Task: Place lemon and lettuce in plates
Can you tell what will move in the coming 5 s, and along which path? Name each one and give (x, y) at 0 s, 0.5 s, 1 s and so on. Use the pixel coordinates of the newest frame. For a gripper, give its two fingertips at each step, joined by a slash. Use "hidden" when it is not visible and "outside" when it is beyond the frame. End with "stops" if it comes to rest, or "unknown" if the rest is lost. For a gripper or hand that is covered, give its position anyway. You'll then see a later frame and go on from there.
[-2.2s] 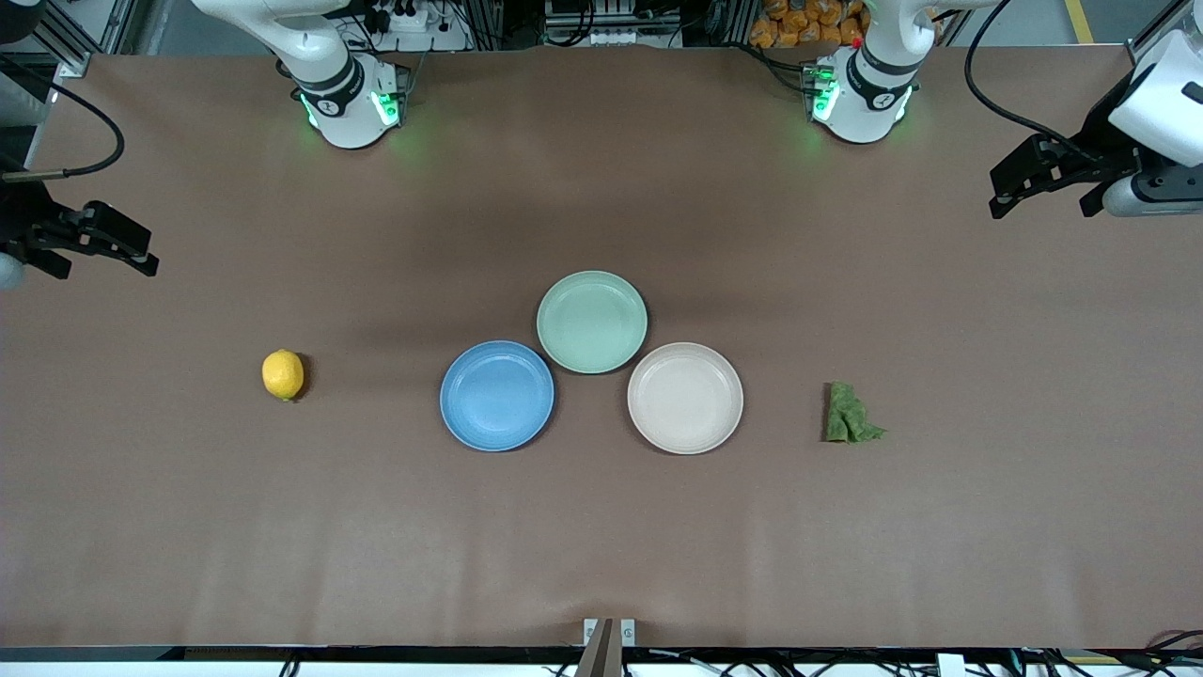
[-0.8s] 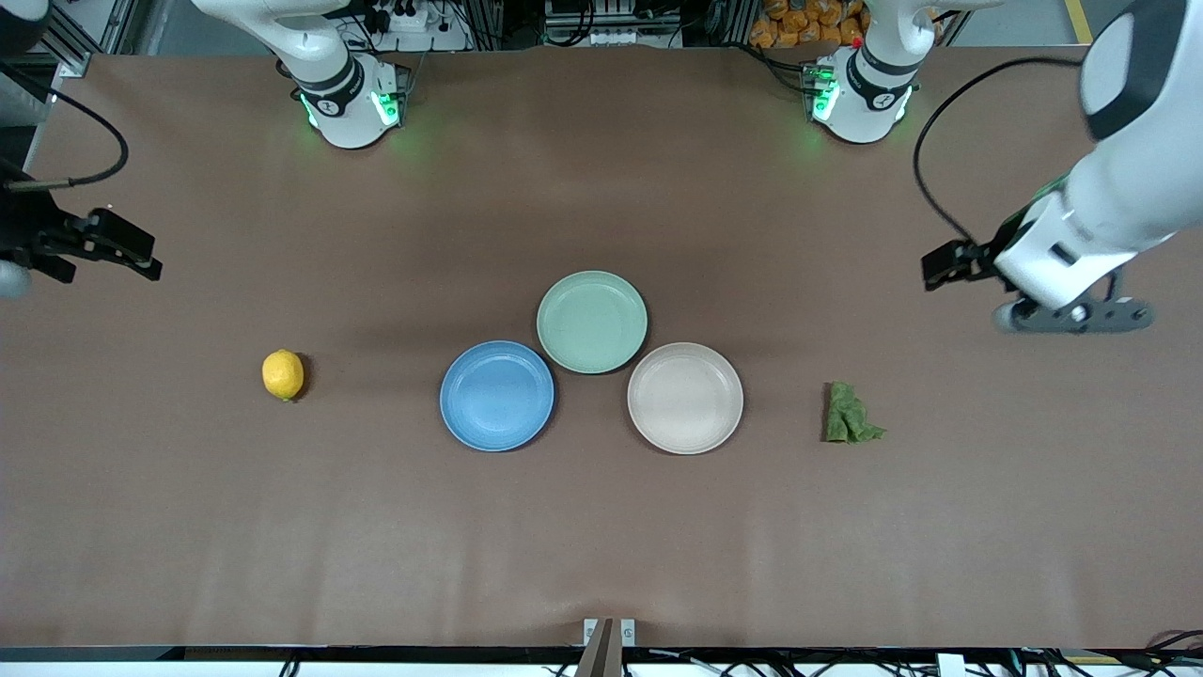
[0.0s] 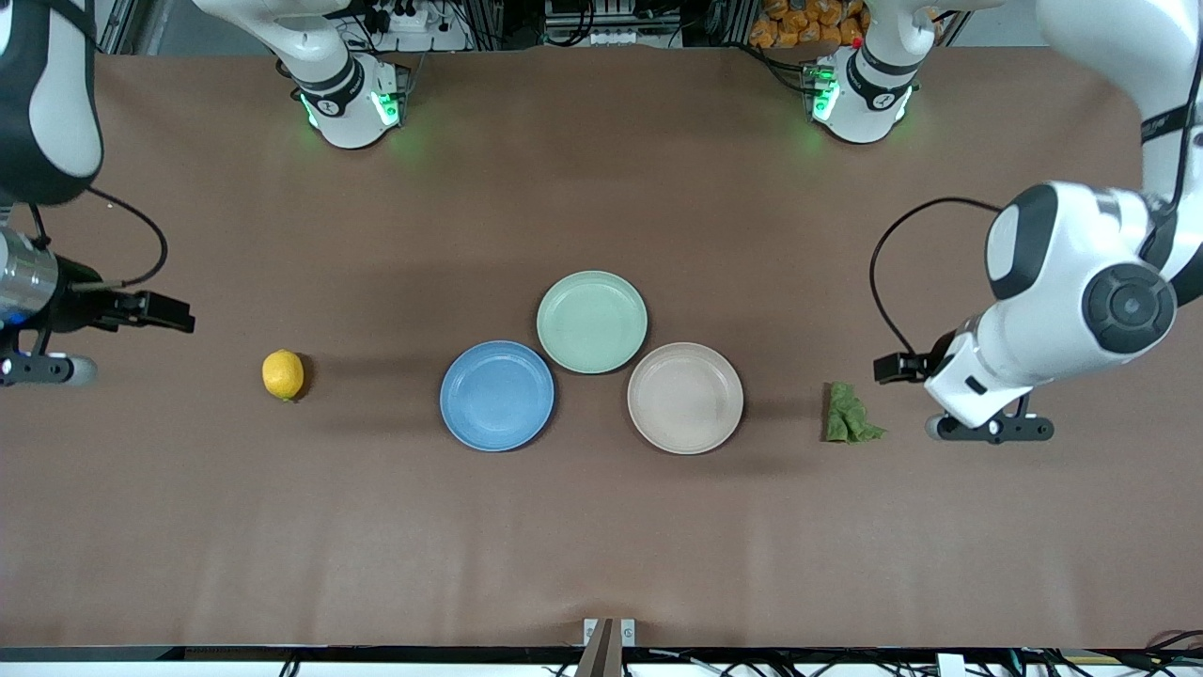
yellow lemon: (282, 374) (282, 374) (282, 374) (282, 374) (282, 374) (282, 374) (282, 374) (283, 375) (285, 377) (287, 379) (312, 390)
green lettuce leaf: (850, 416) (850, 416) (850, 416) (850, 416) (850, 416) (850, 416) (850, 416) (856, 403) (870, 377) (883, 352) (896, 334)
robot's left gripper: (884, 378)/(947, 378) (872, 412)/(929, 410) (854, 421)/(907, 419) (824, 422)/(874, 420) (819, 424)/(869, 421) (818, 419)/(867, 416) (827, 417)/(853, 416) (844, 419)/(846, 419) (868, 402)/(870, 402) (882, 361)/(884, 361) (885, 319)/(887, 319)
robot's right gripper: (120, 324)/(189, 325) (141, 348)/(205, 351) (170, 375)/(230, 377) (204, 385)/(260, 387) (228, 392)/(281, 393) (234, 389)/(284, 389) (244, 383)/(293, 383) (256, 382)/(303, 382) (268, 385)/(302, 384) (275, 388)/(305, 388) (289, 398)/(320, 399)

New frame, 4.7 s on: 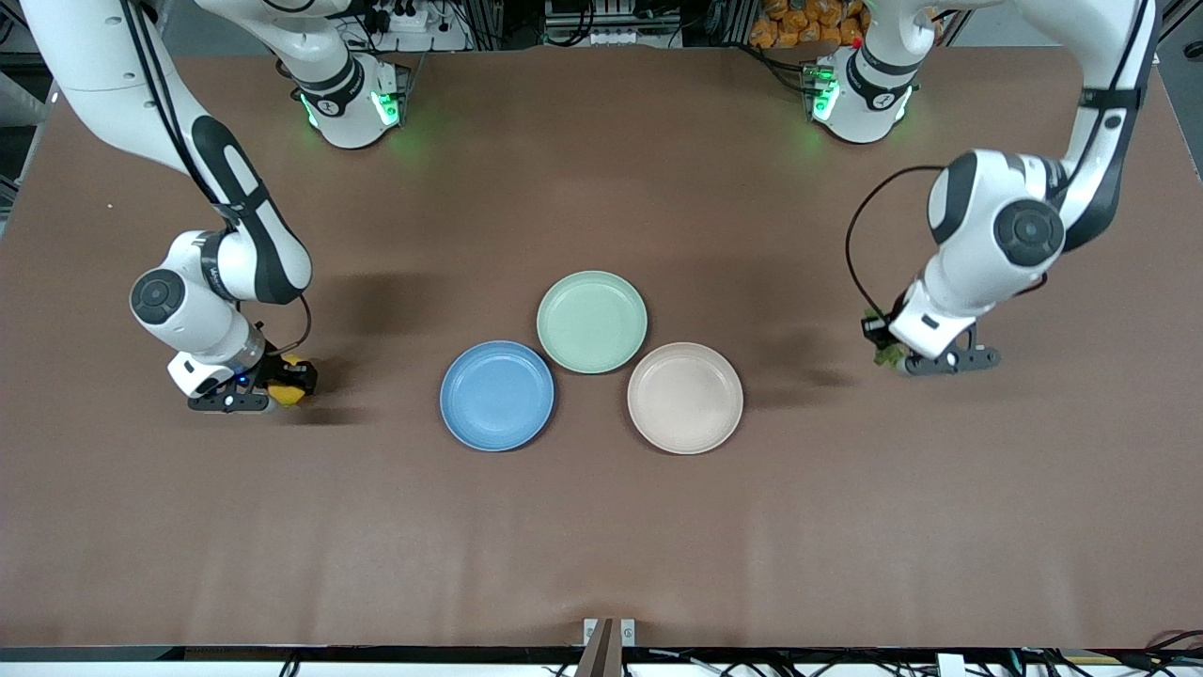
yellow lemon: (288, 380) (323, 395) (373, 404) (435, 406) (454, 400) (473, 394) (480, 392) stops
green lettuce leaf: (887, 344) (900, 330) (923, 314) (955, 295) (982, 269) (1008, 244) (998, 239) (943, 244) (835, 273) (766, 315) (727, 354)
robot's left gripper: (880, 344)/(882, 344) (886, 318)/(888, 318) (909, 316)/(912, 315) (940, 288)/(943, 288) (971, 258)/(974, 258) (992, 238)/(996, 237) (994, 235)/(998, 235) (928, 233)/(932, 233) (816, 272)/(820, 271) (743, 315)/(746, 315) (715, 362)/(717, 362)
robot's right gripper: (279, 390)/(309, 390) (303, 404)/(334, 407) (364, 412)/(396, 417) (426, 412)/(456, 420) (457, 403)/(487, 411) (462, 400)/(493, 406) (463, 400)/(493, 405) (467, 398)/(497, 403) (466, 397)/(500, 403) (457, 396)/(505, 403) (450, 405)/(498, 414)

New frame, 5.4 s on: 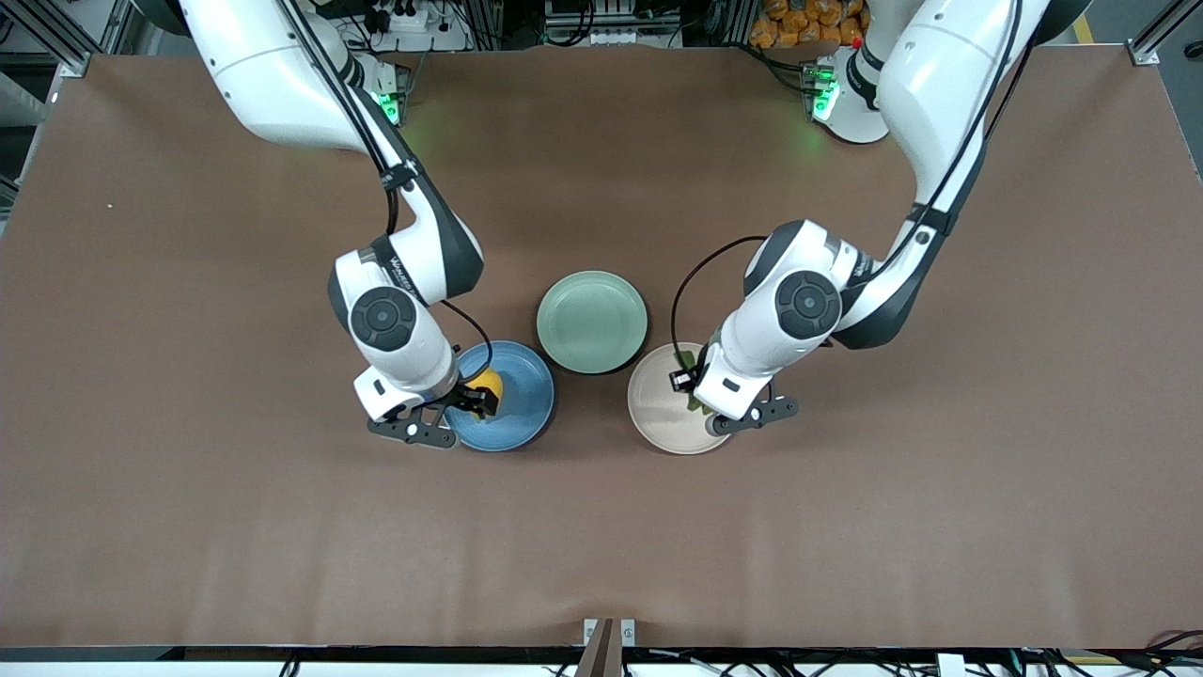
green lettuce leaf: (697, 385) (686, 398) (675, 411) stops
robot's left gripper: (690, 388)/(692, 388) (664, 399)/(667, 398) (659, 410)/(696, 401) (667, 417)/(716, 405) (718, 434)/(769, 417) (762, 425)/(813, 407) (795, 377)/(850, 366) (834, 328)/(890, 324) (859, 304)/(920, 300) (891, 317)/(959, 312) (922, 260)/(999, 260)
robot's right gripper: (430, 402)/(481, 412) (380, 404)/(435, 412) (321, 398)/(380, 403) (251, 395)/(313, 400) (213, 393)/(276, 400) (169, 385)/(235, 396) (164, 343)/(229, 354) (143, 316)/(211, 324) (106, 274)/(181, 277) (58, 242)/(138, 243) (35, 239)/(120, 238)

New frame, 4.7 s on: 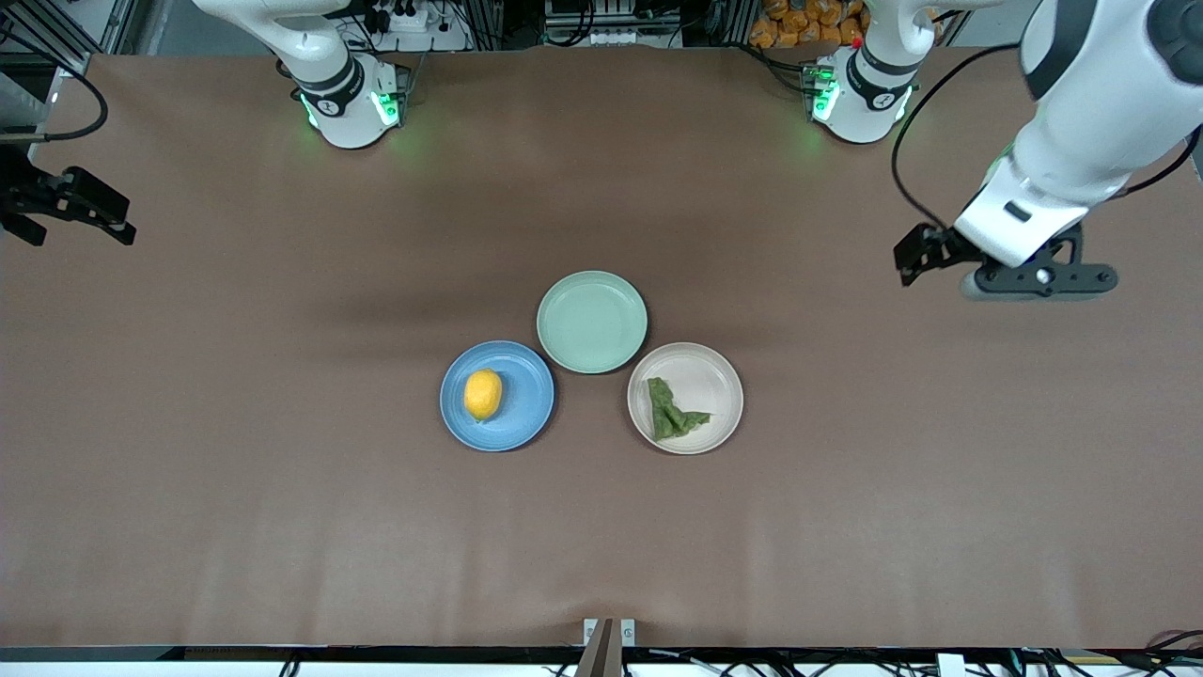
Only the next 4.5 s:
robot's left gripper: (905, 283)/(977, 283) (939, 239)/(1016, 239) (970, 236)/(1049, 233) (979, 235)/(1060, 232) (979, 236)/(1060, 233) (981, 234)/(1063, 233) (980, 232)/(1063, 234) (979, 232)/(1061, 234) (980, 232)/(1062, 233) (984, 223)/(1068, 225)
robot's right gripper: (47, 239)/(129, 238) (41, 248)/(125, 245) (55, 260)/(135, 256) (81, 260)/(159, 254) stops

